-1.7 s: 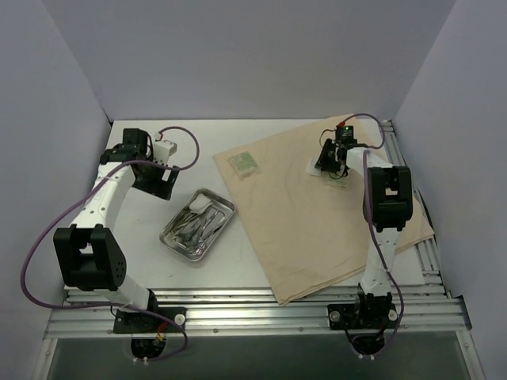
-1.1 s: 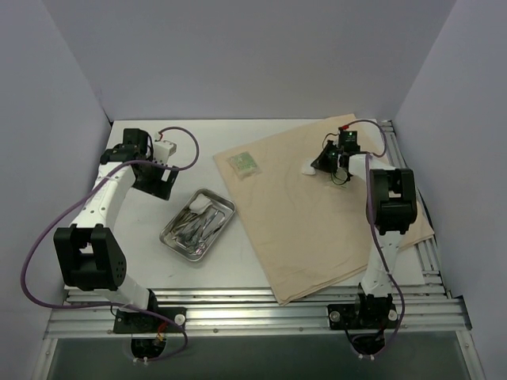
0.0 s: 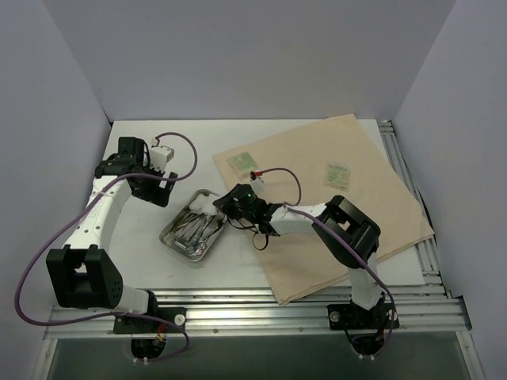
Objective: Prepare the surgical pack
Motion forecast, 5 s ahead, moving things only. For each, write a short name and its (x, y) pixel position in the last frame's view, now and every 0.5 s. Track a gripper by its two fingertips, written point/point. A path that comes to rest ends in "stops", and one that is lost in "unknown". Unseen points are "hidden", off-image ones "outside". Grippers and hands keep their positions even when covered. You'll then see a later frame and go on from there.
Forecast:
green printed packet: (337, 176) (337, 176) (337, 176) (337, 176) (337, 176) (337, 176) (337, 176) (337, 176) (336, 176) (329, 176) (259, 162)
robot's left gripper: (143, 193)/(167, 202) (144, 193)/(167, 202) (144, 192)/(167, 201) (144, 192)/(167, 201) (144, 192)/(167, 201) (143, 192)/(167, 201) (143, 191)/(167, 201) (143, 192)/(167, 201) (144, 191)/(167, 201) (145, 192)/(168, 201) (138, 203)/(157, 209)
robot's right gripper: (214, 202)/(216, 204) (216, 204)/(218, 205) (217, 207)/(219, 209) (214, 203)/(218, 207) (220, 197)/(226, 202) (224, 184)/(231, 190) (280, 144)/(301, 152) (354, 165)/(368, 175) (341, 172)/(349, 179) (334, 175)/(336, 176) (274, 146)/(276, 146)

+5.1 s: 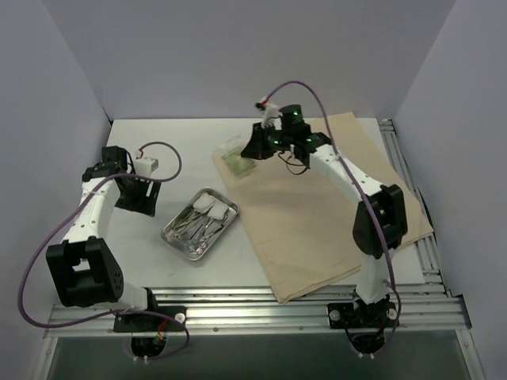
green printed packet: (234, 157) (191, 216) (191, 229) (191, 235) stops
green printed packet: (242, 165) (242, 165) (242, 165) (242, 165) (242, 165) hidden (242, 165) (241, 165) (237, 169) (215, 190) (206, 210)
robot's right gripper: (240, 156)/(242, 156) (194, 211)/(195, 211) (189, 221)/(190, 220) (192, 230)/(194, 229) (189, 228)/(197, 224) (207, 177)/(220, 173) (251, 161)/(262, 163) (245, 164)/(249, 165) (248, 163)/(249, 163) (226, 162)/(227, 162) (209, 207)/(211, 206)

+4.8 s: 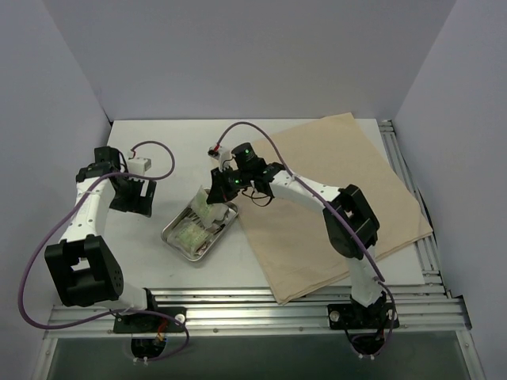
white gauze pad: (219, 211) (219, 211) (219, 211) (219, 211) (219, 211) (217, 207) (221, 201) (230, 193) (222, 190) (246, 189) (282, 192)
green printed packet: (190, 237) (190, 237) (190, 237) (190, 237) (190, 237) (186, 232) (186, 222) (193, 212) (184, 209) (207, 203) (241, 201)
green printed packet: (206, 208) (207, 212) (209, 216) (209, 216) (209, 216) (206, 213) (209, 208) (217, 200) (208, 197) (230, 193) (264, 195)
steel instrument tray: (200, 224) (200, 224) (200, 224) (200, 224) (200, 224) (198, 221) (201, 212) (210, 202) (201, 200) (224, 196) (259, 196)
robot's left gripper: (128, 210)/(151, 214) (128, 211)/(151, 216) (134, 212)/(156, 216) (134, 212)/(156, 217) (134, 212)/(156, 217) (134, 212)/(156, 217) (133, 212)/(155, 217) (132, 212)/(155, 217) (132, 212)/(154, 217) (132, 211)/(154, 216) (137, 202)/(159, 208)
robot's right gripper: (207, 201)/(209, 200) (212, 209)/(213, 208) (214, 202)/(223, 197) (225, 191)/(231, 187) (229, 204)/(233, 200) (227, 201)/(229, 199) (229, 202)/(231, 201) (244, 189)/(247, 188) (229, 188)/(231, 187) (253, 187)/(255, 187) (295, 187)/(298, 187)

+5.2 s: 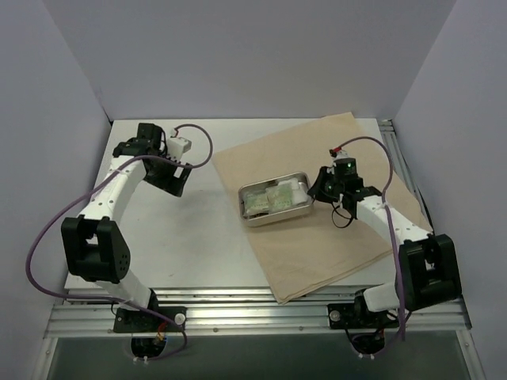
white gauze pad: (299, 196) (322, 208) (325, 211) (325, 213) (301, 211) (268, 207) stops
green printed packet: (257, 203) (282, 202) (285, 203) (285, 204) (261, 205) (226, 208) (226, 208) (228, 208) (231, 208) (230, 206) (230, 203)
green printed packet: (279, 198) (306, 203) (309, 205) (309, 207) (285, 207) (250, 206) (250, 207) (252, 207) stops
steel instrument tray: (276, 199) (302, 204) (304, 206) (304, 207) (280, 207) (246, 205) (246, 206) (248, 206) stops
beige wrapping cloth: (318, 203) (318, 203) (317, 203) (314, 203) (287, 202) (252, 200) stops
robot's left gripper: (159, 184)/(181, 195) (200, 164)/(220, 172) (215, 167)/(234, 173) (228, 174)/(228, 174) (194, 182)/(194, 182) (157, 190)/(157, 190) (156, 191)/(156, 191) (156, 192)/(156, 192) stops
robot's right gripper: (309, 192)/(312, 193) (335, 210)/(337, 211) (341, 214)/(349, 219) (351, 191)/(368, 201) (355, 193)/(372, 204) (329, 195)/(344, 202) (276, 192)/(285, 193) (278, 195)/(280, 195) (281, 196)/(284, 197) (280, 194)/(282, 195) (278, 192)/(285, 194)

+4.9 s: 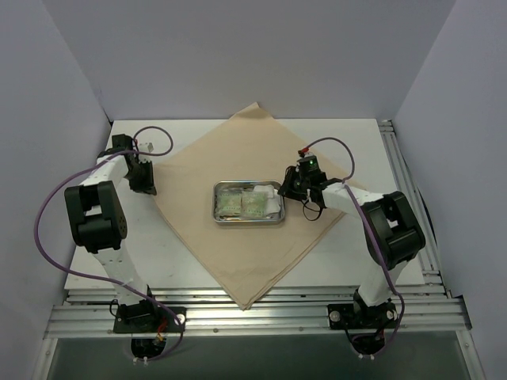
beige wrapping cloth: (251, 200) (251, 200) (251, 200) (251, 200) (251, 200) (251, 197) (251, 188) (250, 178) stops
robot's left gripper: (154, 193)/(156, 193) (132, 182)/(151, 182) (119, 187)/(145, 188) (122, 190)/(148, 191) (125, 193)/(150, 194) (128, 193)/(152, 194) (141, 186)/(163, 187) (167, 170)/(185, 173) (183, 174)/(200, 178) (182, 167)/(198, 171) (201, 163)/(206, 165)
robot's right gripper: (279, 192)/(284, 194) (223, 225)/(240, 214) (224, 308)/(236, 289) (231, 292)/(240, 280) (233, 294)/(240, 283) (238, 285)/(239, 282) (241, 216)/(242, 214) (247, 169)/(249, 167) (249, 165)/(251, 163) (253, 156)/(268, 150) (269, 148)/(272, 147)

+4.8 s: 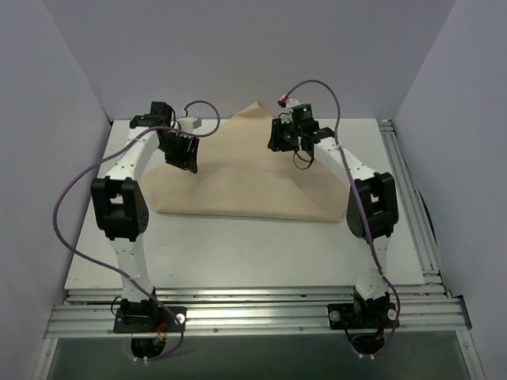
robot's left gripper: (188, 169)/(198, 171) (229, 152)/(232, 153) (234, 172)/(238, 173) (227, 144)/(232, 146) (204, 178)/(210, 180) (205, 201)/(210, 203) (203, 197)/(209, 200) (202, 181)/(209, 184) (207, 188)/(213, 191) (204, 179)/(211, 182) (201, 211)/(208, 214)
robot's right gripper: (268, 147)/(275, 146) (254, 158)/(256, 158) (251, 173)/(252, 172) (265, 141)/(270, 140) (287, 164)/(289, 163) (288, 200)/(290, 200) (290, 191)/(292, 191) (289, 178)/(291, 178) (288, 191)/(290, 191) (292, 182)/(294, 182) (298, 217)/(300, 218)

